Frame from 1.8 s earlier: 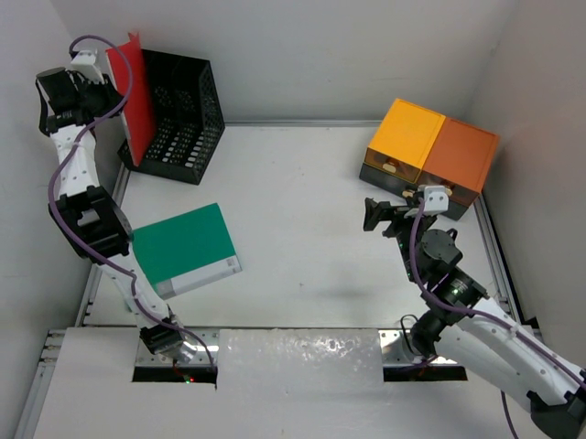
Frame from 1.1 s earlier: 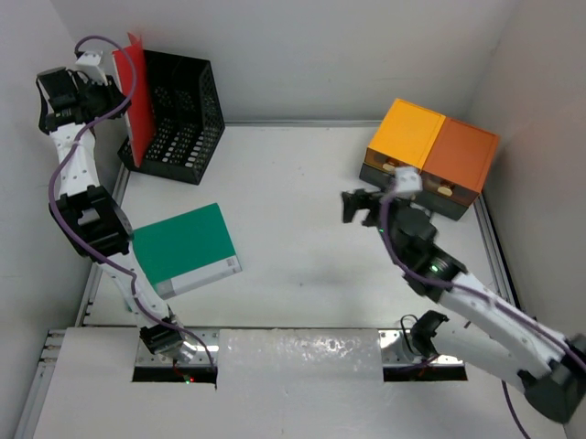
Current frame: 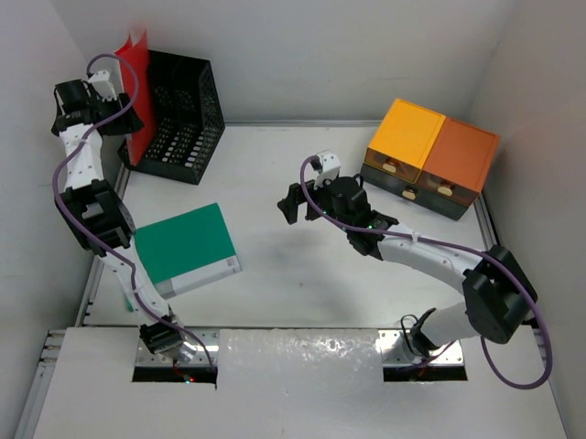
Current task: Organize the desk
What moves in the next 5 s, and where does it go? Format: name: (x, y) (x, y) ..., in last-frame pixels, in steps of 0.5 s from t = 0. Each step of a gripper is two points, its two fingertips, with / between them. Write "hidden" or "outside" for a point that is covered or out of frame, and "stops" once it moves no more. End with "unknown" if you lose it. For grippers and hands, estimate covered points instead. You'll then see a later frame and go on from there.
red folder: (136, 98) (136, 97) (139, 98) (141, 102) (140, 114) (137, 122) (138, 118) (139, 115) (139, 111) (138, 110) (139, 107)
black file rack: (174, 117) (173, 118) (178, 114) (180, 114) (180, 123) (180, 131) (180, 131) (180, 131) (180, 131) (179, 130) (175, 129)
robot's left gripper: (128, 125)/(143, 123) (133, 132)/(142, 131) (144, 129)/(146, 129) (150, 139)/(152, 139) (150, 162)/(154, 162) (142, 165)/(146, 165) (138, 158)/(142, 158) (138, 153)/(141, 153) (146, 154)/(150, 154) (144, 149)/(148, 149) (144, 141)/(148, 141)
robot's right gripper: (279, 202)/(307, 191) (280, 206)/(307, 194) (282, 206)/(310, 193) (289, 207)/(317, 194) (298, 211)/(326, 197) (302, 214)/(330, 201) (303, 212)/(332, 199) (305, 210)/(335, 197) (306, 211)/(335, 199) stops

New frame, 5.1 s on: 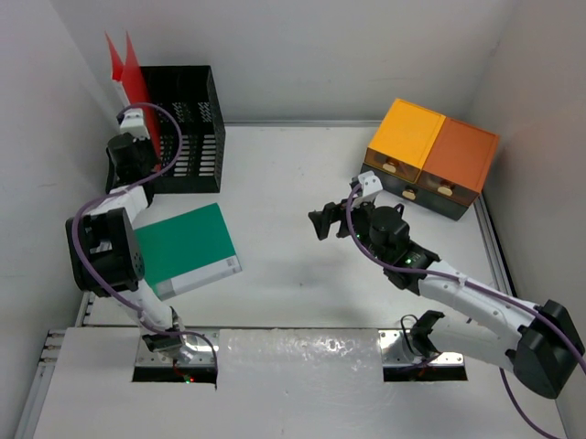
red folder: (139, 106) (144, 107) (150, 109) stops
green folder: (174, 255) (174, 255) (174, 255) (174, 255) (174, 255) (174, 255) (173, 254) (169, 250) (165, 246) (160, 244) (158, 248)
robot's left gripper: (148, 144)/(152, 143) (151, 141)/(154, 141) (158, 147)/(161, 147) (153, 159)/(183, 159) (135, 143)/(172, 154) (156, 237)/(187, 249) (158, 258)/(188, 271) (162, 238)/(189, 257) (169, 241)/(187, 271) (174, 257)/(190, 286) (164, 256)/(174, 266)
robot's right gripper: (310, 212)/(340, 200) (313, 211)/(343, 199) (316, 212)/(347, 200) (316, 213)/(347, 200) (284, 229)/(309, 216) (230, 256)/(240, 253) (228, 263)/(235, 262) (227, 264)/(227, 264) (213, 242)/(213, 243) (209, 238)/(209, 238) (206, 238)/(207, 238)

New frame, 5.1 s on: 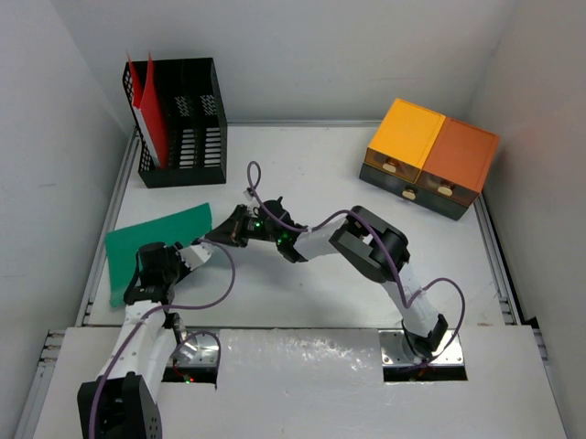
green folder: (157, 249) (161, 223) (161, 172) (145, 113) (143, 89) (161, 95) (162, 94) (163, 92) (171, 101) stops
robot's left gripper: (167, 258)/(174, 266) (169, 245)/(172, 248) (156, 171)/(160, 173) (145, 112)/(150, 112) (146, 100)/(150, 99) (162, 108)/(166, 108) (163, 107)/(167, 107) (163, 98)/(167, 98) (167, 119)/(182, 118) (126, 69)/(163, 70) (156, 199)/(187, 220)
robot's right gripper: (206, 237)/(206, 237) (228, 215)/(240, 222) (280, 210)/(299, 210) (302, 208)/(326, 207) (309, 207)/(335, 207) (311, 203)/(338, 203) (309, 206)/(337, 206) (307, 205)/(336, 205) (306, 207)/(335, 207) (304, 213)/(331, 210) (345, 246)/(374, 243)

